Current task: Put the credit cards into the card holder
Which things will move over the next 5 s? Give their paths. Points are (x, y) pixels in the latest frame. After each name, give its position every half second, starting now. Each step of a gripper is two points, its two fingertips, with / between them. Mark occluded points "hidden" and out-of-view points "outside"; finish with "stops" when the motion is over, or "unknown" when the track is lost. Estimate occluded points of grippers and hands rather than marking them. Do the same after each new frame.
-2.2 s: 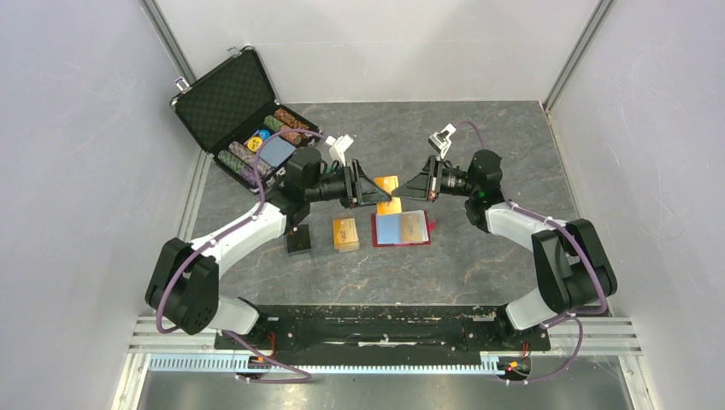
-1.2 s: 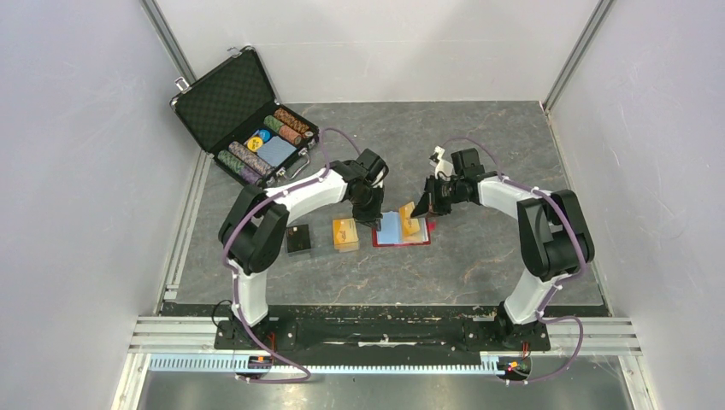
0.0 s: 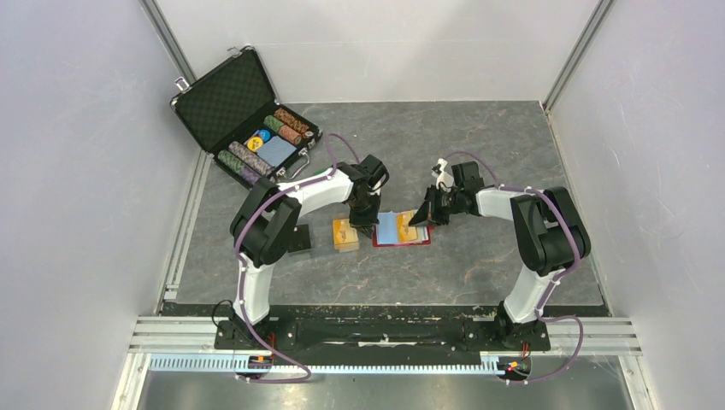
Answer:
gold credit card: (407, 225) (404, 225) (401, 225) (397, 227) (394, 229) (393, 230) (392, 231) (393, 230) stops
robot's left gripper: (372, 236)/(372, 236) (373, 237)/(373, 237) (373, 237)/(373, 237) (373, 237)/(373, 237) (374, 237)/(374, 237) (374, 237)/(374, 237) (374, 237)/(374, 237) (376, 223)/(386, 222) (382, 225)/(389, 223) (386, 229)/(387, 229) (393, 225)/(395, 225)
robot's right gripper: (410, 224)/(410, 224) (407, 222)/(407, 222) (404, 223)/(404, 223) (398, 225)/(398, 225) (395, 230)/(399, 231) (393, 229)/(404, 229) (393, 234)/(396, 235) (394, 222)/(398, 222) (406, 228)/(406, 228) stops

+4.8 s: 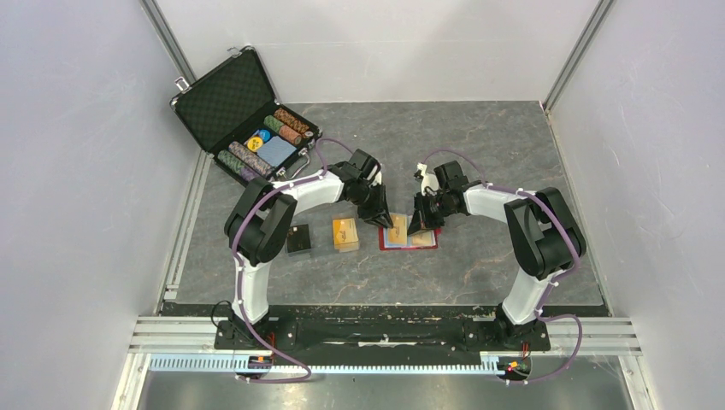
robot's left gripper: (390, 226)/(392, 226) (398, 224)/(398, 224) (388, 224)/(395, 223) (407, 227)/(418, 226) (405, 225)/(415, 224) (347, 210)/(355, 207) (329, 232)/(329, 232) (339, 235)/(339, 235) (317, 213)/(330, 210) (283, 236)/(295, 233) (293, 240)/(293, 240)
robot's right gripper: (407, 233)/(407, 233) (407, 233)/(407, 233) (410, 222)/(410, 222) (419, 213)/(419, 213) (414, 207)/(415, 207) (376, 199)/(376, 199) (377, 201)/(377, 201) (378, 203)/(378, 203) (352, 204)/(353, 203) (325, 230)/(329, 228) (321, 229)/(326, 228)

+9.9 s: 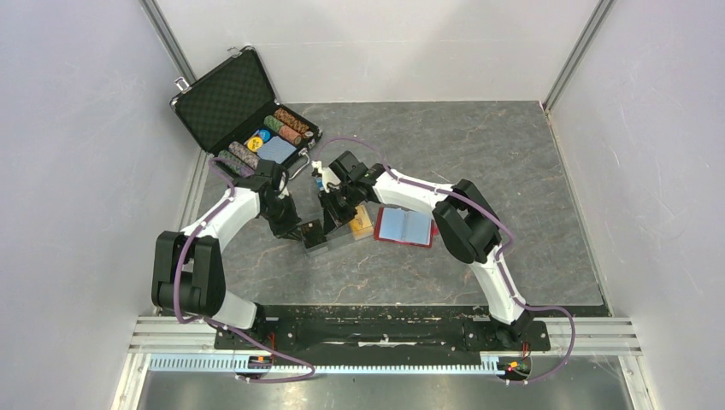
black credit card: (313, 233) (313, 233) (313, 233) (313, 233) (313, 233) (312, 232) (312, 231) (313, 230) (321, 215) (343, 196) (367, 184)
robot's left gripper: (305, 239)/(305, 239) (305, 240)/(305, 240) (305, 240)/(305, 240) (305, 240)/(305, 240) (305, 240)/(305, 240) (306, 240)/(306, 240) (306, 241)/(306, 241) (305, 240)/(305, 240) (303, 239)/(303, 239) (309, 208)/(322, 203) (362, 189)/(365, 188)
robot's right gripper: (325, 232)/(326, 232) (320, 238)/(321, 238) (316, 237)/(321, 234) (323, 236)/(323, 236) (325, 235)/(325, 235) (321, 235)/(321, 235) (309, 233)/(311, 232) (315, 235)/(315, 235) (319, 219)/(319, 219) (355, 194)/(355, 194) (371, 187)/(371, 187)

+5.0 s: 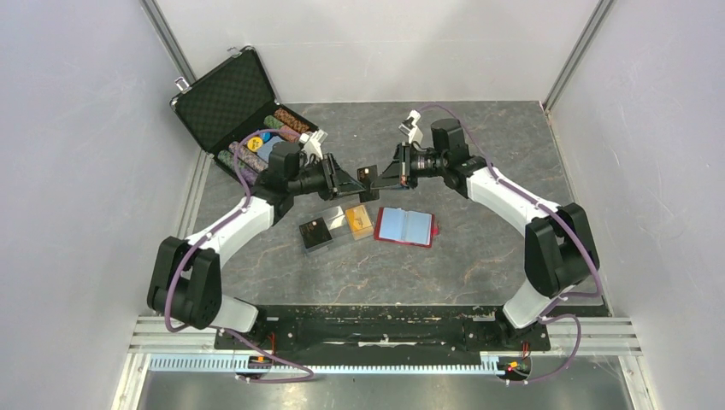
black credit card: (368, 183) (378, 181) (387, 183) (409, 194) (417, 215) (416, 220) (411, 221) (408, 223) stops
clear tray with black and gold card stacks: (336, 228) (336, 228) (336, 228) (336, 228) (336, 228) (320, 231) stops
robot's left gripper: (362, 189)/(365, 188) (373, 181)/(373, 181) (374, 183)/(375, 182) (388, 196)/(392, 195) (384, 220)/(384, 220) (359, 222)/(359, 222) (375, 219)/(375, 219) (376, 227)/(376, 227) stops
robot's right gripper: (371, 187)/(371, 187) (377, 180)/(385, 186) (383, 181)/(383, 181) (410, 191)/(410, 191) (418, 214)/(418, 214) (418, 218)/(418, 218) (412, 220)/(412, 220) (409, 222)/(409, 222) (405, 220)/(405, 220) (411, 224)/(411, 224) (408, 226)/(408, 226)

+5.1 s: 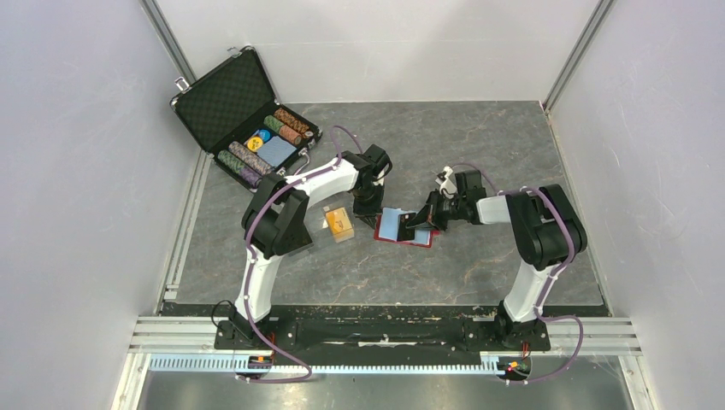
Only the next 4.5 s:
robot's right gripper: (408, 226)/(408, 226) (407, 222)/(407, 222) (399, 224)/(399, 224) (396, 221)/(405, 225) (396, 223)/(413, 224) (403, 227)/(409, 227) (395, 230)/(397, 230) (403, 228)/(409, 227) (394, 226)/(395, 226) (398, 214)/(405, 214)

